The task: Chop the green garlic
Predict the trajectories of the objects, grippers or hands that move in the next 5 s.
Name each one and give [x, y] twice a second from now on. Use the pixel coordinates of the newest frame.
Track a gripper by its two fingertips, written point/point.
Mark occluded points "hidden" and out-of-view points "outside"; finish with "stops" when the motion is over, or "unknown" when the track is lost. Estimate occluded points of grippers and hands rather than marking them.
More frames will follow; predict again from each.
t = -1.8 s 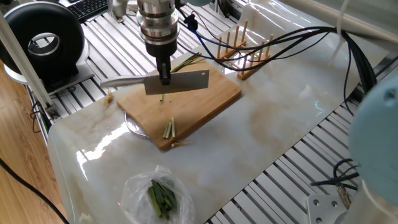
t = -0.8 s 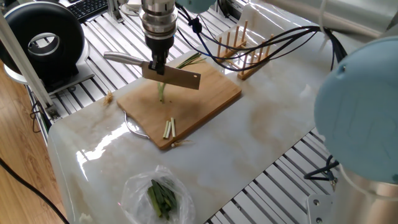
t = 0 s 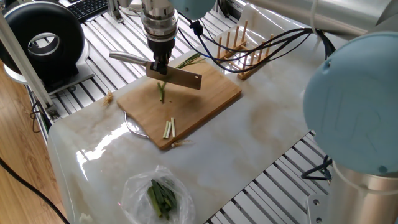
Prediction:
steel cleaver: [162, 72] [166, 75] [170, 78] [171, 81] [172, 85] [171, 88] [170, 92] [169, 87] [168, 81] [168, 76] [169, 76]
gripper: [163, 74]/[163, 73] [166, 77]/[167, 76] [170, 79]/[170, 79] [172, 82]/[172, 82] [173, 85]/[173, 85] [172, 90]/[172, 89] [170, 94]/[171, 94] [169, 90]/[169, 90] [169, 82]/[169, 81] [170, 77]/[170, 76] [170, 77]/[170, 77]

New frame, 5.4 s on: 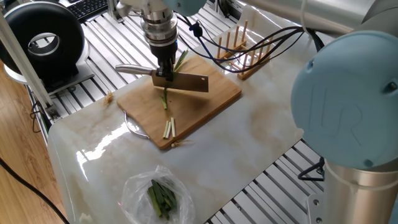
steel cleaver: [169, 78] [169, 80] [170, 82] [170, 81] [170, 80] [167, 82] [162, 85] stops
gripper: [170, 80]/[170, 80] [170, 82]/[170, 82] [171, 84]/[171, 83] [173, 84]/[173, 84] [173, 82]/[173, 81] [168, 83]/[168, 83] [164, 88]/[164, 87] [159, 90]/[159, 89] [159, 89]/[159, 89] [162, 87]/[162, 87] [161, 87]/[161, 86]

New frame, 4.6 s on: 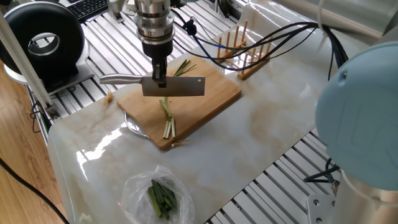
steel cleaver: [162, 85] [161, 85] [161, 86] [160, 88] [160, 90] [160, 92] stops
gripper: [162, 87]/[162, 87] [161, 87]/[161, 86] [161, 88]/[161, 87] [160, 89]/[160, 89] [161, 92]/[161, 92] [161, 94]/[161, 93] stops

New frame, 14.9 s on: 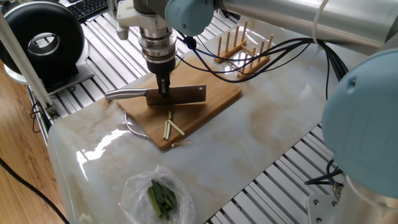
steel cleaver: [164, 95] [167, 94] [170, 91] [172, 86] [172, 82] [172, 77] [170, 70] stops
green garlic stalk with leaves: [169, 86] [170, 85] [171, 82] [171, 77] stops
gripper: [167, 96]/[167, 96] [170, 95]/[170, 95] [169, 96]/[169, 96] [173, 89]/[173, 89] [173, 85]/[173, 85] [172, 80]/[172, 80] [170, 73]/[170, 73] [170, 69]/[170, 68] stops

